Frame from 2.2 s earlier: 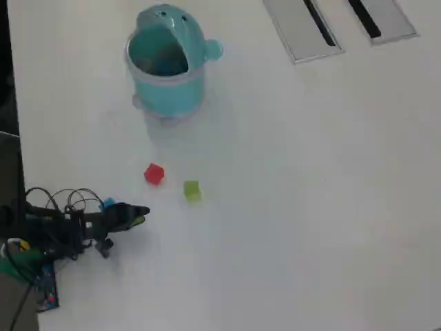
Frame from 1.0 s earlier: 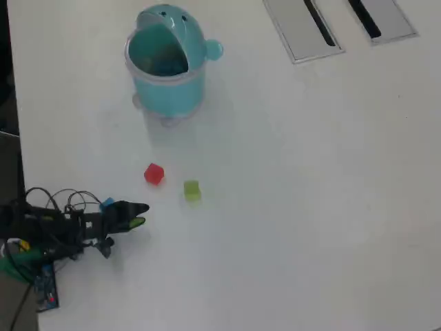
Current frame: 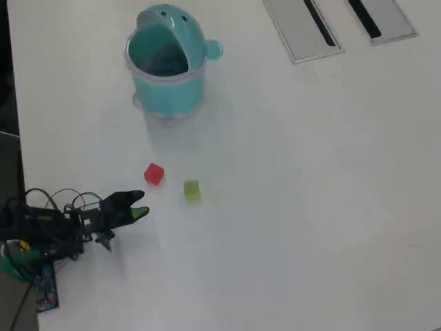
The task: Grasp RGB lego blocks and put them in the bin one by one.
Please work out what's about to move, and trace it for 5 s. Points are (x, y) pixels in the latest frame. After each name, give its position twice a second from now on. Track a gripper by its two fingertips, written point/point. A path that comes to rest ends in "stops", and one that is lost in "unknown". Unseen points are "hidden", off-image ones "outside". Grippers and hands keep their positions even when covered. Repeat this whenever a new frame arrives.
red block: (154, 174) (154, 174) (154, 174) (154, 174) (154, 174) (154, 174) (155, 174) (157, 174) (159, 168) (143, 144) (122, 109)
gripper: (145, 193)/(147, 205) (135, 177)/(142, 190) (122, 159)/(134, 173) (113, 143)/(127, 155) (115, 155)/(128, 163) (128, 155)/(140, 164) (144, 163)/(155, 173) (154, 168)/(164, 178) (158, 161)/(164, 169) (149, 139)/(156, 148) (116, 90)/(127, 97)

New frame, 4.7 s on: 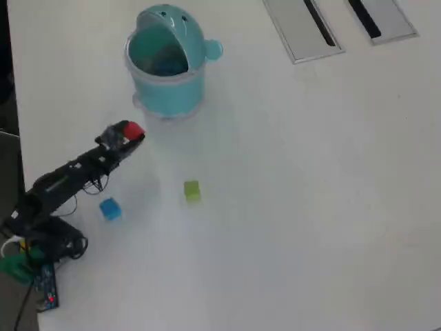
red block: (134, 131) (115, 95) (105, 63) (127, 47) (137, 43) (153, 63) (163, 75) stops
gripper: (131, 117)/(140, 125) (104, 69)/(116, 75) (99, 54)/(111, 58) (125, 29)/(136, 33) (132, 31)/(144, 36) (135, 35)/(149, 39) (162, 57)/(176, 64) (177, 79)/(190, 90) (206, 101)/(216, 117) (223, 126)/(231, 143) (214, 141)/(221, 157)

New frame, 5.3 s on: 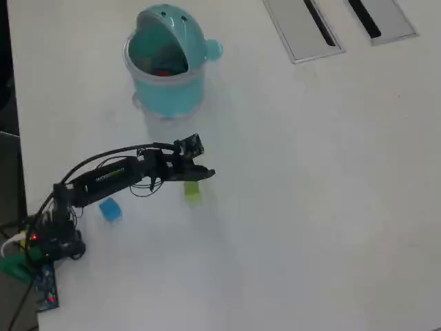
green block: (192, 190) (192, 190) (192, 190) (192, 190) (192, 190) (192, 189) (193, 179) (194, 168) (185, 120) (167, 85) (142, 59)
gripper: (207, 149)/(214, 165) (208, 169)/(213, 185) (193, 176)/(198, 191) (187, 168)/(194, 182) (190, 174)/(196, 189) (193, 181)/(198, 194) (199, 183)/(201, 192) (197, 160)/(200, 170) (186, 110)/(193, 120) (169, 77)/(177, 86) (136, 47)/(147, 54)

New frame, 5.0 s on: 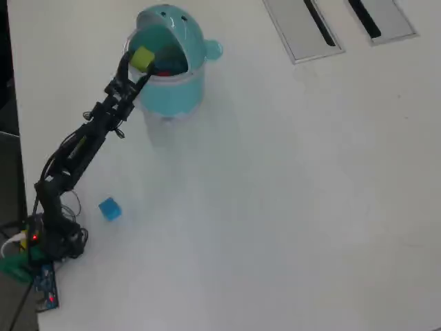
green block: (142, 59) (141, 49) hidden hidden hidden hidden hidden hidden hidden hidden hidden
gripper: (136, 47)/(147, 54) (135, 37)/(146, 43) (140, 45)/(151, 50) (137, 51)/(150, 57) (147, 88)/(160, 96) (142, 133)/(154, 142) (131, 171)/(142, 181) (112, 194)/(124, 204) (105, 201)/(117, 211) (103, 201)/(115, 211) (107, 203)/(114, 210)

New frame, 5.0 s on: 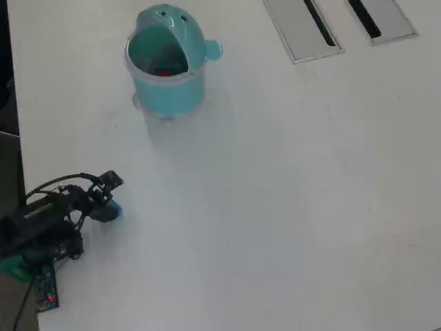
blue block: (112, 209) (115, 186) (121, 135) (127, 83) (132, 75) (138, 67) (142, 60) hidden hidden hidden hidden
gripper: (107, 203)/(114, 210) (110, 180)/(117, 188) (115, 130)/(124, 138) (119, 79)/(130, 87) (124, 46)/(136, 53) (133, 51)/(144, 57) (135, 55)/(145, 59) (129, 47)/(141, 51) (137, 62)/(150, 70) (143, 86)/(156, 98) (148, 123)/(159, 136)

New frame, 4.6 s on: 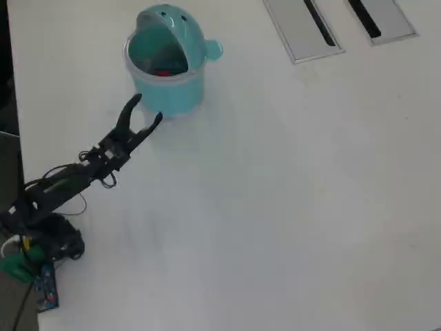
gripper: (145, 93)/(157, 105) (149, 129)/(160, 142) (147, 155)/(156, 167) (147, 179)/(152, 191) (143, 189)/(147, 200) (147, 195)/(148, 206) (149, 204)/(145, 214) stops

